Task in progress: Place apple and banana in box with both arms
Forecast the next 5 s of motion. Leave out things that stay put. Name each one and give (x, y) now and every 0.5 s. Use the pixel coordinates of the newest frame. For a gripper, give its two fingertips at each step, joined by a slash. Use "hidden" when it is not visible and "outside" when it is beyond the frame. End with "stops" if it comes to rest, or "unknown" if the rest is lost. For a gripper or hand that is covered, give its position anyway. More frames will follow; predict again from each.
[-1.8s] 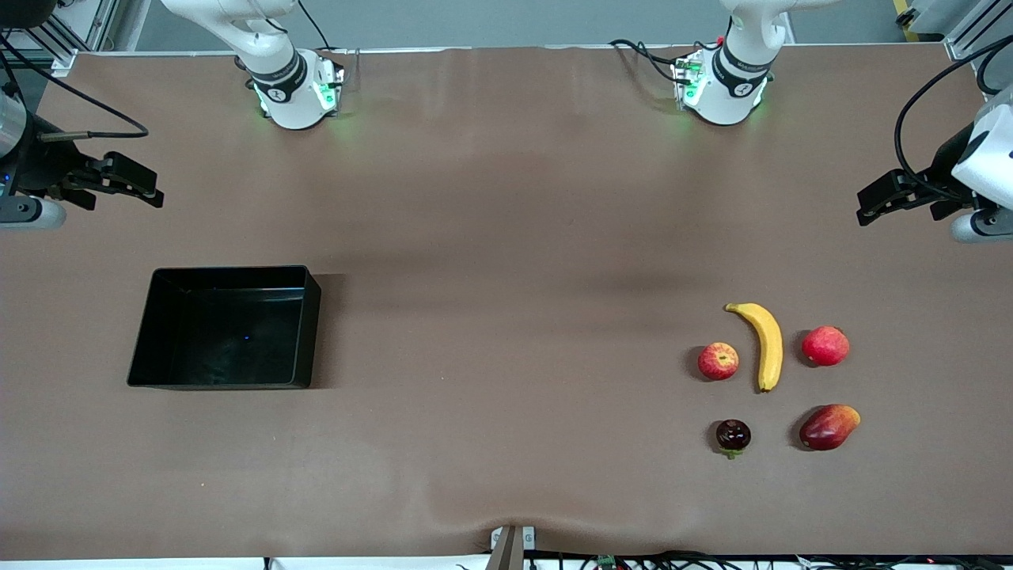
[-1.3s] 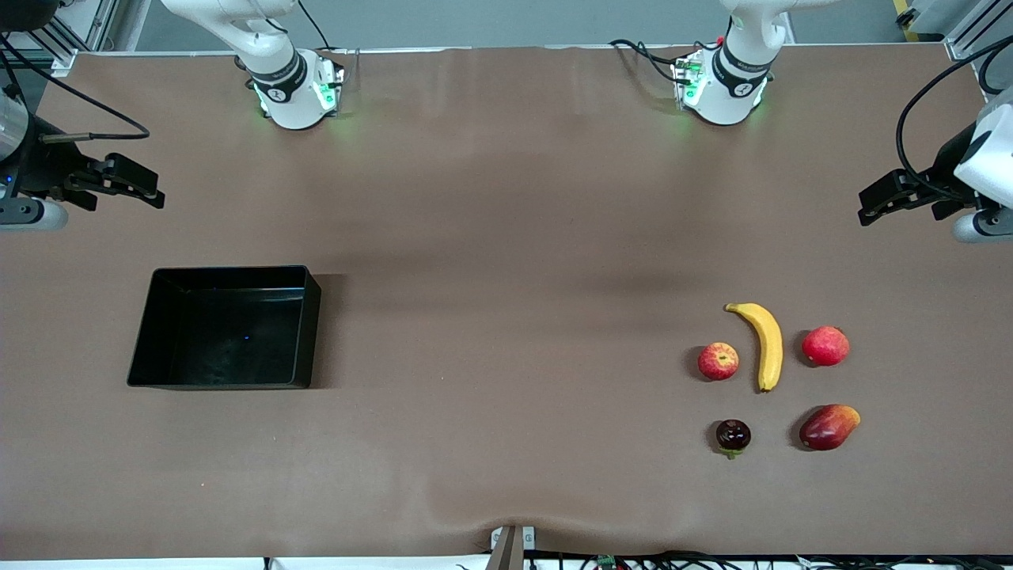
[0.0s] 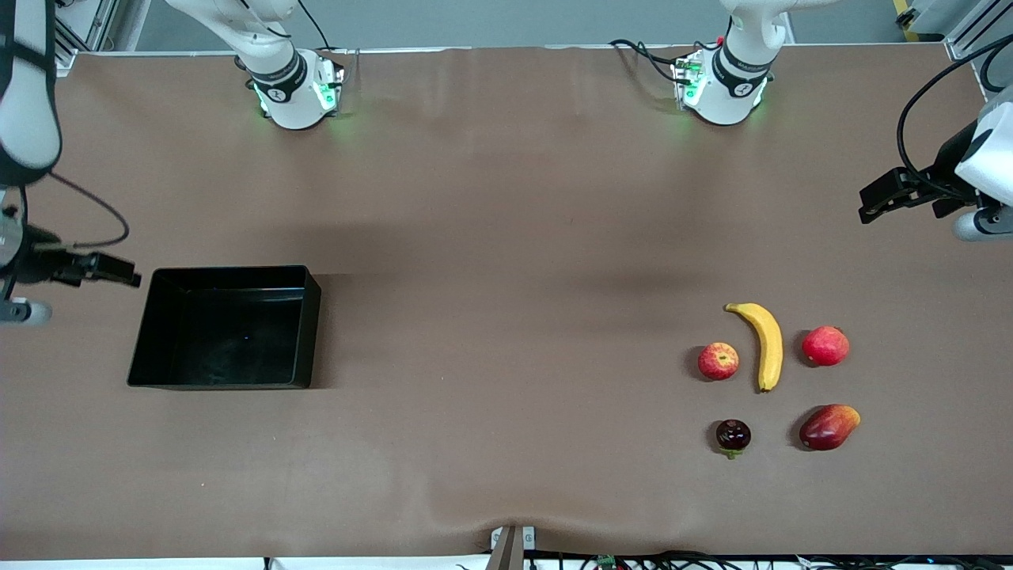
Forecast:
black box: (225, 328) (225, 328) (225, 328) (224, 328) (221, 327) (224, 329) (275, 332) (388, 314) (501, 295) (547, 287) (544, 288)
red-yellow apple: (719, 361) (719, 361) (719, 361) (719, 361) (719, 361) (719, 361) (719, 361) (719, 361) (719, 361) (711, 349) (698, 328)
robot's left gripper: (864, 218)/(932, 212) (864, 218)/(932, 212) (865, 218)/(933, 212) (864, 216)/(932, 211) (861, 216)/(929, 211) (857, 221)/(924, 215) (845, 253)/(905, 247) (782, 325)/(833, 320) (708, 361)/(751, 354) (692, 364)/(732, 357) (700, 357)/(733, 352)
robot's right gripper: (81, 282)/(136, 283) (92, 338)/(142, 336) (98, 346)/(144, 343) (128, 336)/(167, 333) (150, 332)/(156, 332) (146, 335)/(147, 335) (203, 347)/(205, 347) (352, 327)/(354, 327) (457, 290)/(458, 290) (467, 285)/(468, 285) (463, 285)/(465, 285)

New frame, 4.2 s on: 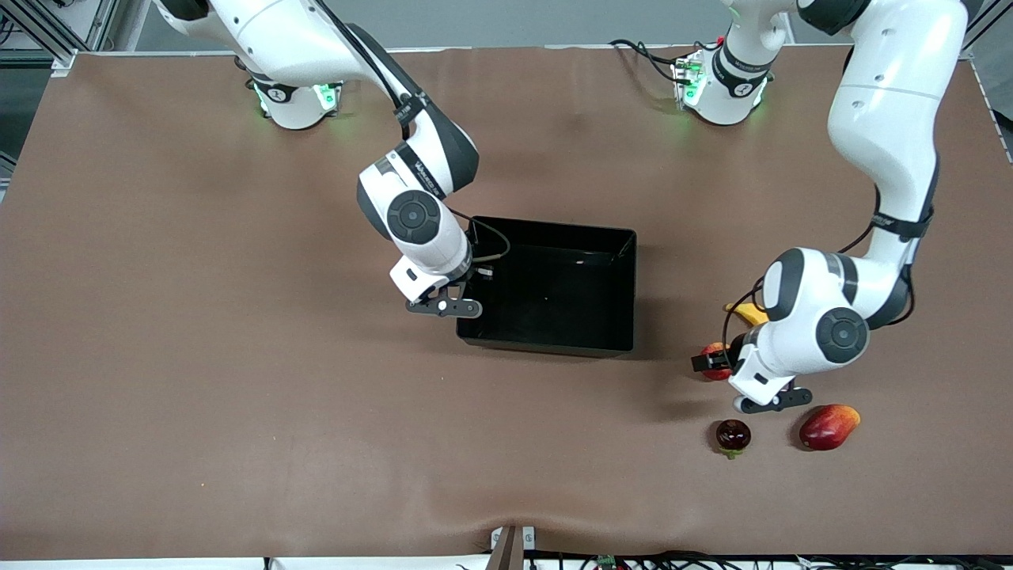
red-yellow apple: (719, 361) (705, 340) (692, 320) hidden hidden hidden hidden (582, 285) stops
robot's left gripper: (699, 365)/(740, 358) (694, 363)/(729, 357) (706, 343)/(741, 338) (625, 294)/(661, 284) (571, 280)/(604, 267) (563, 289)/(594, 275) (562, 296)/(600, 279) (674, 295)/(722, 276) (764, 317)/(806, 295) (766, 334)/(801, 313) (753, 332)/(781, 316)
robot's right gripper: (467, 283)/(468, 283) (465, 284)/(466, 284) (458, 286)/(471, 287) (419, 281)/(464, 283) (305, 293)/(355, 293) (201, 297)/(252, 296) (139, 229)/(196, 224) (103, 187)/(168, 181) (87, 195)/(153, 188) (73, 206)/(139, 206) (74, 203)/(138, 205)

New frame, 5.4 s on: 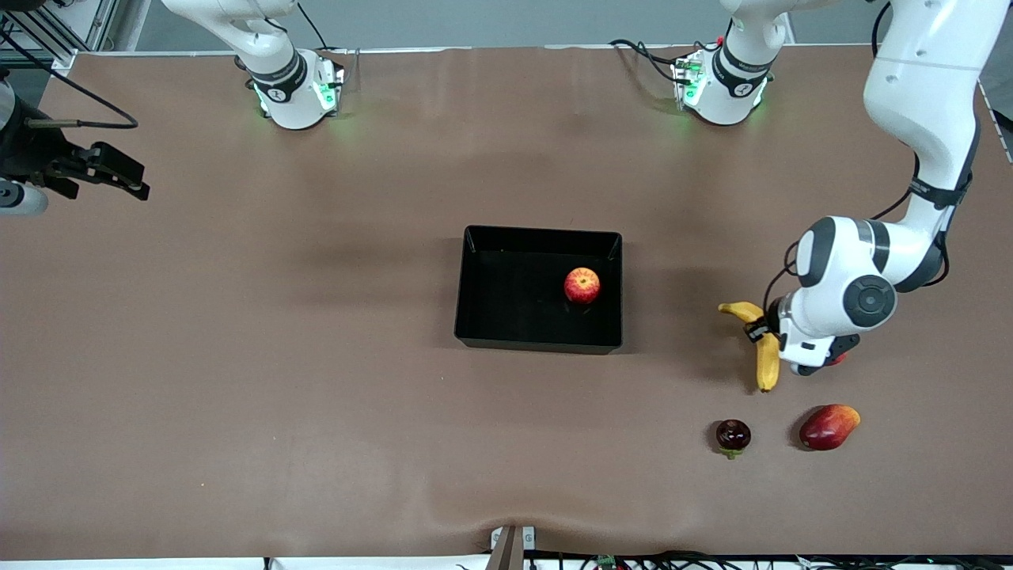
yellow banana: (760, 340) (674, 303) (585, 295) (543, 288) (524, 287) (517, 288) stops
robot's left gripper: (749, 326)/(765, 316) (667, 286)/(686, 274) (576, 276)/(592, 263) (530, 270)/(545, 257) (513, 269)/(528, 256) (509, 272)/(523, 260) (503, 283)/(524, 264) (561, 304)/(599, 273) (706, 284)/(758, 255) (832, 248)/(899, 230) (858, 208)/(928, 196)

